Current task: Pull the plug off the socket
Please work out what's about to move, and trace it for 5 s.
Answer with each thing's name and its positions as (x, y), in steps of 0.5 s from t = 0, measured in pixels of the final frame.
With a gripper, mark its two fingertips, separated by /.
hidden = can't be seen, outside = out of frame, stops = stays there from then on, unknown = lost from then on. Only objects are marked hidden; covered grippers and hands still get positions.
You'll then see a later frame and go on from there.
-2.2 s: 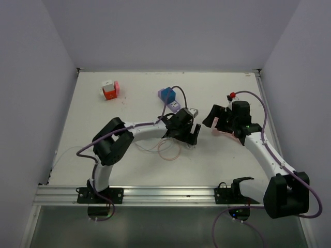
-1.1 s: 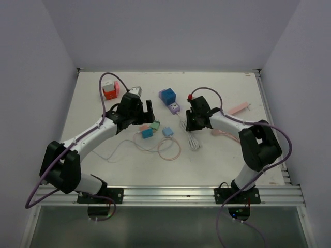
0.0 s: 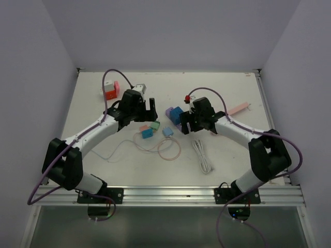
blue cube adapter: (177, 115) (177, 115) (178, 118) (178, 120) (179, 123) (179, 123) (179, 123) (176, 121) (176, 117) (175, 113) (173, 112)
purple power strip: (178, 120) (178, 120) (179, 123) (180, 127) (180, 130) (180, 130) (180, 130) (179, 129) (179, 126) stops
robot's left gripper: (140, 116)/(157, 116) (139, 116)/(155, 117) (145, 112)/(160, 115) (157, 113)/(172, 118) (168, 114)/(181, 121) (172, 119)/(183, 126) (177, 120)/(185, 126) (175, 122)/(182, 128) (174, 113)/(182, 120) (173, 110)/(181, 118) (171, 111)/(179, 119)
robot's right gripper: (182, 130)/(195, 126) (177, 127)/(188, 123) (180, 130)/(188, 127) (183, 135)/(191, 131) (184, 137)/(192, 133) (184, 137)/(192, 133) (184, 137)/(192, 133) (180, 135)/(191, 132) (182, 125)/(192, 126) (180, 125)/(185, 126) (180, 126)/(184, 127)

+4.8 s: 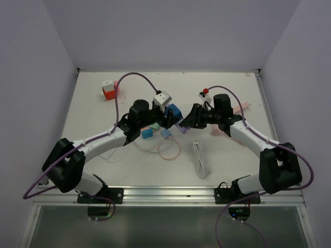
blue cube adapter: (174, 113) (171, 110) (166, 102) (148, 109) (133, 120) (130, 127) (129, 122) stops
purple power strip: (179, 123) (182, 127) (187, 124) (207, 104) (225, 90) (232, 95) (234, 97) stops
robot's left gripper: (172, 110)/(179, 118) (169, 112)/(177, 120) (165, 93)/(174, 101) (139, 107)/(149, 109) (127, 122)/(138, 122) (125, 127)/(136, 126) (121, 126)/(135, 123) (114, 107)/(130, 102) (99, 93)/(115, 86) (99, 84)/(114, 79) (105, 85)/(114, 83)
robot's right gripper: (180, 125)/(184, 126) (180, 129)/(184, 130) (188, 136)/(192, 137) (200, 113)/(204, 115) (223, 93)/(227, 96) (227, 99)/(230, 102) (227, 98)/(235, 105) (225, 91)/(237, 99) (196, 113)/(211, 115) (194, 123)/(209, 124) (194, 125)/(208, 125)

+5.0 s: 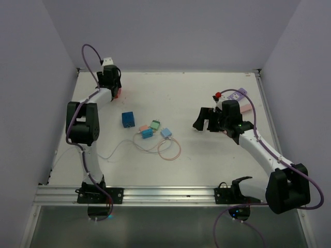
red cube socket: (112, 92) (156, 104) (177, 121) (181, 126) (181, 125) (179, 122) (178, 119) stops
pink plug adapter: (119, 91) (163, 104) (182, 124) (185, 130) (185, 129) (184, 128) (183, 127) (183, 125) stops
robot's left gripper: (106, 84)/(115, 83) (154, 91)/(163, 94) (175, 111)/(182, 117) (180, 116)/(187, 124) (178, 112)/(185, 119) (176, 111)/(184, 117) (172, 107)/(179, 114) (172, 109)/(179, 117) (174, 105)/(181, 113) (170, 103)/(178, 110) (169, 106)/(177, 112)
robot's right gripper: (194, 125)/(208, 125) (194, 125)/(209, 125) (195, 122)/(208, 125) (189, 120)/(201, 126) (187, 121)/(199, 126) (189, 128)/(200, 132) (186, 122)/(198, 125) (182, 112)/(193, 117) (179, 109)/(188, 115) (180, 111)/(185, 115) (180, 113)/(185, 117)

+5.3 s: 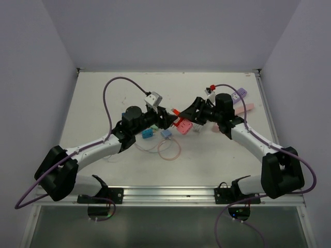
blue cube adapter: (128, 120) (128, 120) (128, 120) (128, 120) hidden hidden hidden hidden hidden (118, 107) (118, 107)
red cube socket: (177, 118) (175, 123) (180, 126) (183, 128) (183, 128) (185, 130) (187, 131) (184, 132) stops
pink plug adapter: (185, 127) (183, 132) (187, 134) (190, 136) (190, 138) (192, 139) (193, 141) (190, 143) (187, 143) (184, 142) (182, 144)
white charger plug: (170, 115) (169, 121) (157, 107) hidden (128, 118) (125, 113) (125, 118) (126, 124) hidden hidden hidden
robot's left gripper: (169, 109)/(177, 115) (166, 115)/(174, 120) (156, 92)/(165, 97) (130, 109)/(139, 107) (126, 120)/(136, 118) (118, 108)/(127, 106) (120, 117)/(130, 115) (119, 125)/(134, 122) (134, 118)/(149, 117) (156, 123)/(170, 125) (159, 126)/(173, 128)
robot's right gripper: (180, 115)/(187, 118) (179, 121)/(185, 124) (186, 125)/(193, 129) (186, 126)/(193, 128) (187, 127)/(194, 129) (188, 128)/(196, 130) (189, 129)/(197, 131) (186, 133)/(195, 133) (184, 133)/(193, 132) (183, 130)/(192, 134) (182, 132)/(194, 138)

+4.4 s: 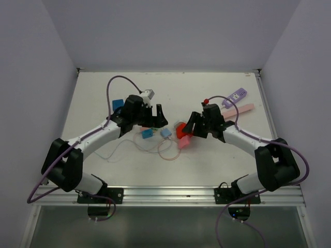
red cube socket: (183, 131) (184, 132) (186, 132) (189, 131) (185, 133) (184, 133) (184, 133) (185, 132) stops
pink plug adapter: (184, 142) (183, 143) (186, 143) (193, 143) (185, 145) (184, 145) (184, 145) (180, 142) (177, 139) stops
robot's left gripper: (153, 122)/(167, 123) (158, 125)/(172, 127) (162, 129)/(176, 132) (163, 130)/(178, 133) (163, 130)/(177, 133) (169, 124)/(184, 128) (177, 130)/(191, 136) (185, 128)/(194, 135) (179, 118)/(190, 131) (164, 131)/(178, 137) (169, 132)/(180, 130)
robot's right gripper: (183, 131)/(192, 133) (182, 132)/(193, 137) (186, 132)/(198, 137) (193, 129)/(201, 132) (188, 131)/(190, 132) (193, 125)/(202, 129) (204, 125)/(217, 131) (208, 127)/(219, 133) (204, 127)/(216, 131) (200, 128)/(211, 131) (197, 127)/(209, 130)

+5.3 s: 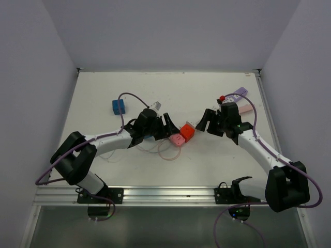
red cube socket: (187, 132) (187, 132) (187, 132) (188, 133) (188, 133) (190, 133) (190, 133) (191, 133) (192, 133) (192, 130) (191, 115)
pink plug adapter: (177, 139) (178, 140) (178, 141) hidden hidden (181, 142) hidden hidden hidden (182, 130) (179, 125)
robot's left gripper: (170, 135)/(180, 132) (170, 140)/(179, 137) (169, 137)/(183, 137) (175, 132)/(188, 143) (174, 135)/(185, 146) (176, 135)/(185, 144) (179, 135)/(189, 141) (179, 134)/(190, 138) (180, 134)/(191, 138) (180, 134)/(191, 137) (178, 123)/(190, 125)
robot's right gripper: (197, 127)/(208, 130) (195, 127)/(206, 130) (195, 128)/(206, 131) (195, 128)/(206, 131) (195, 129)/(206, 132) (194, 131)/(205, 135) (191, 130)/(201, 138) (191, 129)/(197, 141) (189, 128)/(193, 140) (189, 127)/(191, 136) (187, 113)/(190, 121)

